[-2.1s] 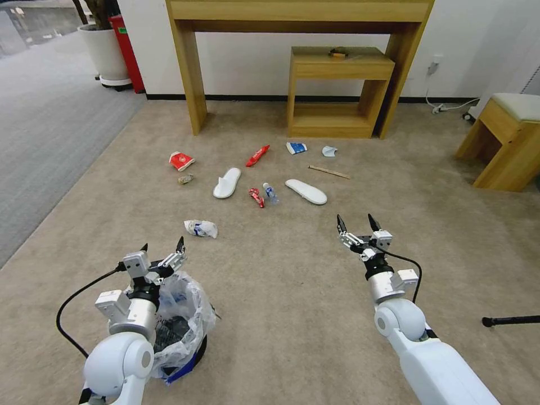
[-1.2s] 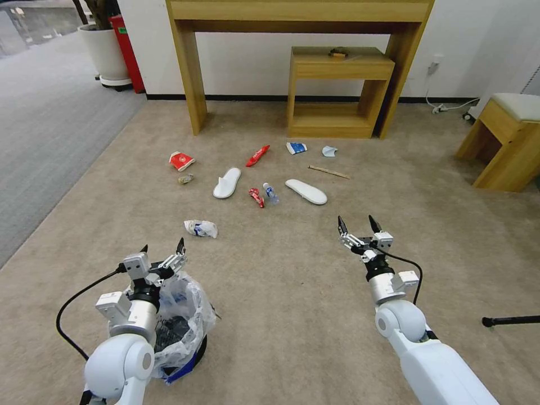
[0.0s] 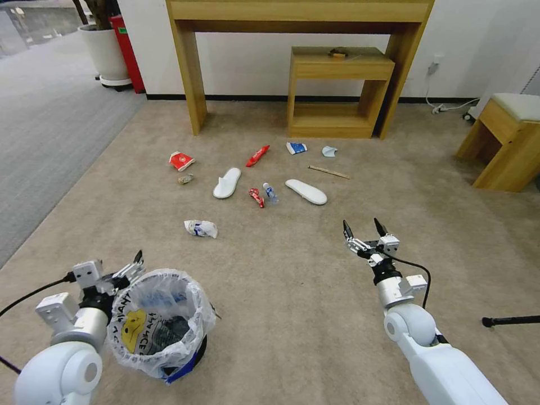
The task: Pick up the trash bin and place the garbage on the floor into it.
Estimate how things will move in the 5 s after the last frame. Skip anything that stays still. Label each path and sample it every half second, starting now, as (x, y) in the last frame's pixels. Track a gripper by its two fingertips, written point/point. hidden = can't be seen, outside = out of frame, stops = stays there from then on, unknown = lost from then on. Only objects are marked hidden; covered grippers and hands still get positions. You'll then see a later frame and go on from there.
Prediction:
trash bin with plastic liner: (163, 326) (163, 326) (163, 326) (163, 326) (163, 326) (163, 326) (163, 326) (163, 326) (167, 324) (172, 320) (171, 313)
robot's left gripper: (104, 264)/(144, 253) (97, 293)/(138, 278) (107, 315)/(148, 297) (107, 315)/(146, 295) (101, 321)/(140, 301) (104, 329)/(141, 308) (111, 329)/(147, 308) (115, 328)/(148, 309) (125, 326)/(141, 316) (134, 324)/(134, 324) (133, 319)/(133, 319)
robot's right gripper: (375, 220)/(344, 222) (376, 223)/(345, 225) (377, 223)/(346, 226) (373, 226)/(343, 228) (368, 228)/(338, 230) (364, 232)/(335, 233) (364, 233)/(334, 234) (361, 234)/(332, 235) (358, 236)/(329, 236) (358, 238)/(329, 239) (362, 240)/(333, 240)

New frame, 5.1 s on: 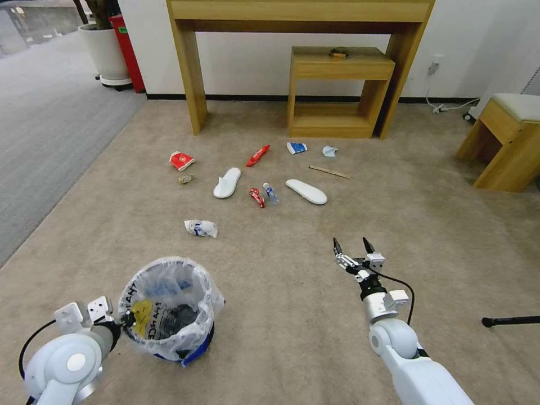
crumpled white plastic bag: (201, 229) (201, 229) (201, 229) (201, 229) (201, 230) (199, 237) (197, 245) (195, 255) (216, 254) (238, 254) (261, 254)
clear plastic bottle with blue label: (271, 193) (271, 193) (271, 193) (271, 194) (271, 195) (271, 200) (271, 206) (272, 213) (290, 213) (308, 213) (328, 213)
crumpled red wrapper: (257, 197) (257, 197) (257, 197) (257, 198) (257, 199) (257, 204) (256, 210) (256, 219) (275, 218) (294, 218) (315, 218)
robot's right gripper: (365, 239)/(336, 239) (376, 239)/(346, 239) (385, 242)/(354, 242) (389, 246)/(358, 247) (388, 246)/(357, 247) (387, 244)/(356, 245) (388, 242)/(357, 243) (389, 237)/(358, 238) (387, 238)/(356, 237) stops

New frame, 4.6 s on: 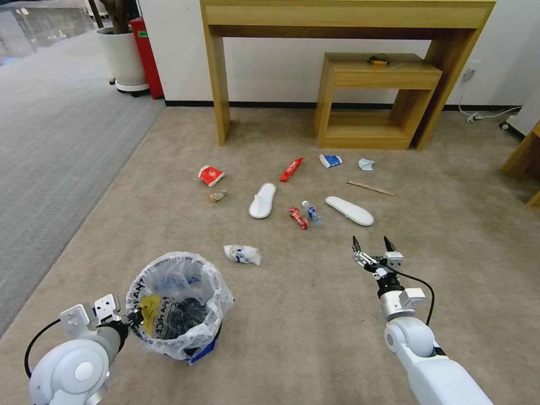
trash bin with plastic liner: (179, 307) (179, 308) (180, 309) (180, 308) (182, 308) (185, 310) (185, 314) (184, 318) (186, 317) (187, 315) (185, 312)
crumpled white plastic bag: (242, 254) (266, 254) (271, 259) (271, 283) (272, 293) stops
clear plastic bottle with blue label: (312, 213) (333, 213) (338, 216) (342, 233) (344, 241) stops
crumpled red wrapper: (298, 218) (319, 218) (325, 221) (328, 239) (330, 247) stops
robot's left gripper: (141, 311)/(141, 311) (140, 312)/(141, 312) (141, 312)/(141, 312) (141, 312)/(142, 312) (144, 313)/(144, 313) (147, 314)/(147, 314) (148, 319)/(148, 319) (146, 326)/(146, 326) (149, 322)/(150, 322) (149, 322)/(149, 322) (148, 318)/(148, 318)
robot's right gripper: (385, 238)/(354, 238) (385, 239)/(354, 239) (385, 240)/(353, 240) (385, 240)/(354, 240) (385, 243)/(353, 244) (387, 256)/(355, 260) (357, 266)/(329, 273) (332, 277)/(307, 289) (325, 283)/(302, 294) (298, 276)/(275, 288) (289, 278)/(266, 289)

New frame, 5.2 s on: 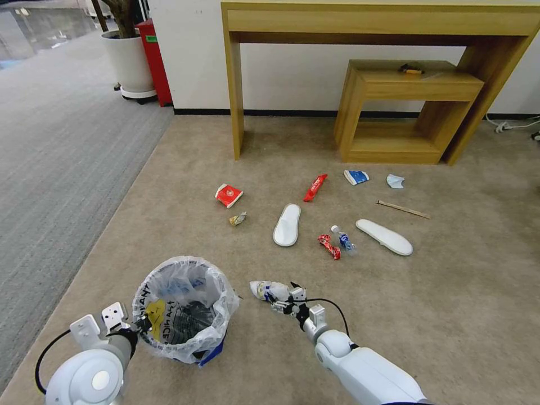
crumpled white plastic bag: (272, 293) (272, 293) (272, 293) (272, 293) (272, 293) (272, 292) (274, 288) (297, 272) (301, 257) (268, 248) (227, 241)
robot's right gripper: (292, 285)/(269, 295) (296, 286)/(273, 297) (291, 278)/(269, 288) (292, 276)/(269, 287) (292, 279)/(269, 290) (288, 283)/(275, 290) (284, 287)/(284, 287) (310, 270)/(309, 270) (313, 254)/(313, 254) (286, 242)/(286, 242) (238, 237)/(238, 237)

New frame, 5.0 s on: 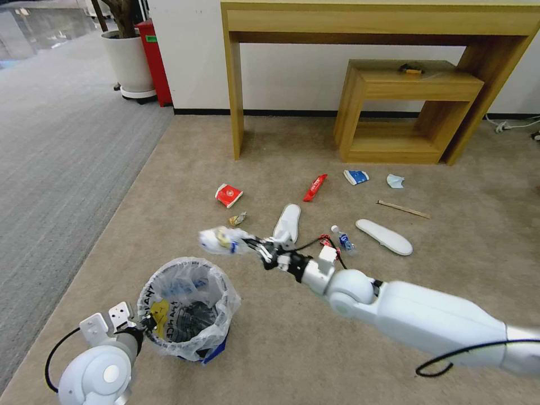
trash bin with plastic liner: (188, 311) (183, 305) (182, 305) (182, 307) (182, 308) (184, 310) (190, 312) (196, 314) (196, 319) (194, 313) (194, 308)
crumpled white plastic bag: (227, 241) (180, 267) (167, 288) (177, 301) (187, 314) (195, 322) (200, 325) (206, 327) (205, 331) (204, 326) (203, 320)
robot's right gripper: (238, 237)/(238, 237) (200, 259)/(200, 259) (186, 279)/(186, 279) (193, 282)/(184, 294) (200, 243)/(175, 267) (267, 228)/(243, 245) (333, 251)/(309, 264) (369, 267)/(344, 280) (377, 281)/(352, 295) (380, 271)/(354, 284) (378, 263)/(352, 274)

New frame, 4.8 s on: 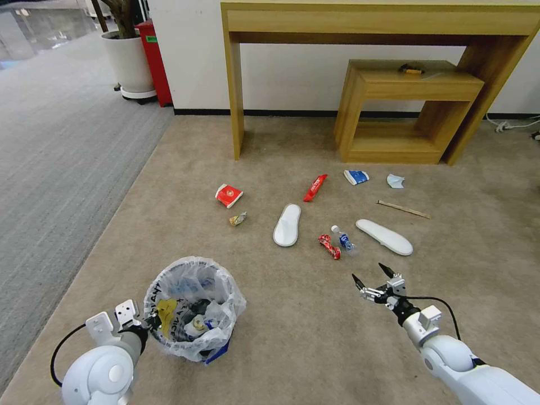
clear plastic bottle with blue label: (344, 240) (344, 240) (344, 240) (344, 240) (345, 244) (347, 253) (358, 284) (356, 283) (356, 283) (354, 284) (350, 285)
crumpled red wrapper: (330, 246) (330, 246) (330, 246) (330, 246) (330, 251) (332, 260) (341, 294) stops
robot's right gripper: (380, 264)/(353, 276) (376, 261)/(350, 271) (376, 260)/(350, 271) (376, 260)/(349, 271) (374, 258)/(348, 269) (374, 257)/(348, 269) (375, 259)/(348, 270) (383, 283)/(356, 293) (373, 291)/(347, 300) (364, 294)/(339, 302) (361, 290)/(336, 300)

